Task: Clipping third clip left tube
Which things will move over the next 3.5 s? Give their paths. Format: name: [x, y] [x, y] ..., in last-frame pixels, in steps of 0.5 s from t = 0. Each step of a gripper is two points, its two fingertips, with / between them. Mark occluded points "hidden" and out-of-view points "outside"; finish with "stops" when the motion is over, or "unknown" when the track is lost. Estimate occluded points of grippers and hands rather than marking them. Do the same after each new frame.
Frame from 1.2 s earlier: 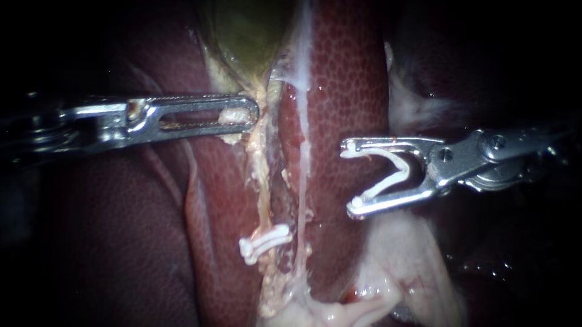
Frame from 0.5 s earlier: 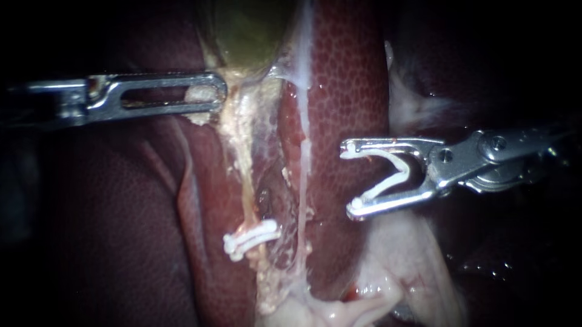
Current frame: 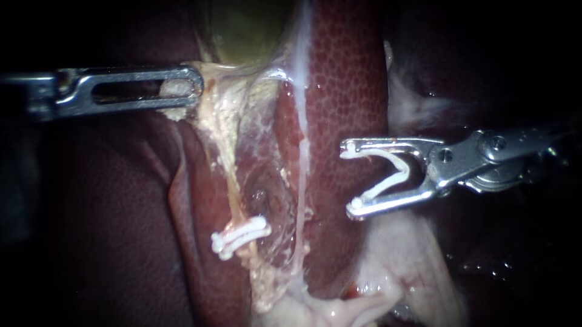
white surgical clip: [380, 172] [343, 180] [262, 197] [242, 201] [222, 205] [220, 200] [221, 197] [220, 192]
right gripper: [341, 147]/[347, 212] [305, 154]/[310, 218] [236, 174]/[234, 231] [212, 180]/[215, 235] [188, 187]/[196, 240] [186, 182]/[193, 233] [186, 187]/[190, 221] [186, 190]/[186, 201]

